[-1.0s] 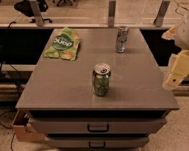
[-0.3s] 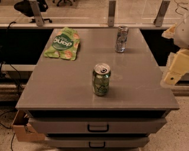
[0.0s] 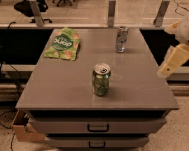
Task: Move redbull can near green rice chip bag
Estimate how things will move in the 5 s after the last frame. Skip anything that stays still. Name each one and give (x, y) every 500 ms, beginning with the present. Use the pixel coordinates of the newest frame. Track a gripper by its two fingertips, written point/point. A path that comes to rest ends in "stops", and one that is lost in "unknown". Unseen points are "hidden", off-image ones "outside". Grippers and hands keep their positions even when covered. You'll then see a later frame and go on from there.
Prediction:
silver redbull can: (122, 39) (122, 39) (122, 39) (122, 39) (122, 39) (122, 39) (122, 39) (120, 38) (118, 35) (118, 35) (110, 34)
robot gripper: (160, 75)/(165, 30) (149, 55)/(162, 20) (138, 42)/(156, 16) (130, 40)/(149, 21) (123, 40)/(142, 25) (118, 41)/(134, 27) (114, 41)/(127, 29) (113, 38)/(117, 32) (112, 34)/(115, 28) (111, 34)/(115, 28) (103, 32)/(107, 27)

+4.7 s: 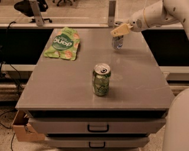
silver redbull can: (118, 35) (106, 33) (93, 35) (81, 38) (77, 40) (78, 41) (78, 41) (77, 41) (77, 42) stops
green rice chip bag: (63, 44) (63, 44) (63, 44) (63, 44) (62, 44) (61, 44) stops
robot gripper: (111, 34)/(115, 28) (99, 32)/(103, 26) (87, 33)/(90, 28) (75, 37)/(78, 31) (71, 38)/(74, 33) (71, 39)/(74, 33) (71, 39)/(74, 33) (71, 39)/(74, 33) (69, 41)/(74, 33) (67, 43)/(76, 31) (67, 45)/(79, 28)

